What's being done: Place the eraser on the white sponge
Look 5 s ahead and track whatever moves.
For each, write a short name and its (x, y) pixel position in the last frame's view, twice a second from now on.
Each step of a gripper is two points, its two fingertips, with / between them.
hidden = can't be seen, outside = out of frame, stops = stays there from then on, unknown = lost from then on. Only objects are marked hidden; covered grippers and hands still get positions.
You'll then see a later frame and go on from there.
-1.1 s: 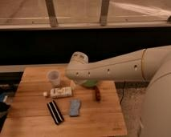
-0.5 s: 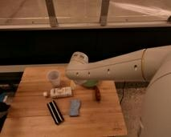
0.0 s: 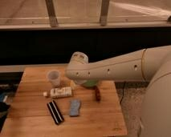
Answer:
robot's right gripper: (73, 88)/(89, 77) (73, 88)/(89, 77) (73, 88)/(89, 77) (67, 90)/(83, 79) (58, 93)/(74, 81) (56, 97)/(72, 84) (52, 104)/(67, 90) (48, 108)/(63, 94) (47, 111)/(62, 97) (48, 111)/(62, 97) (47, 111)/(61, 98)

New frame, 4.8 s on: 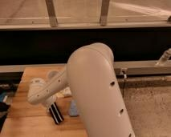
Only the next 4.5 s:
black eraser with white stripes: (55, 112) (57, 112) (59, 111) (61, 109) (66, 105) (73, 101) (76, 101) (75, 104) (74, 107) (73, 107)
robot's right gripper: (47, 111)/(61, 97) (50, 110)/(59, 101) (55, 106)/(56, 105) (56, 104)/(57, 103) (60, 99)/(61, 98) (68, 93)/(69, 93) (73, 93)/(74, 92) (73, 95)/(74, 95) (69, 100)/(74, 97) (63, 103)/(77, 94)

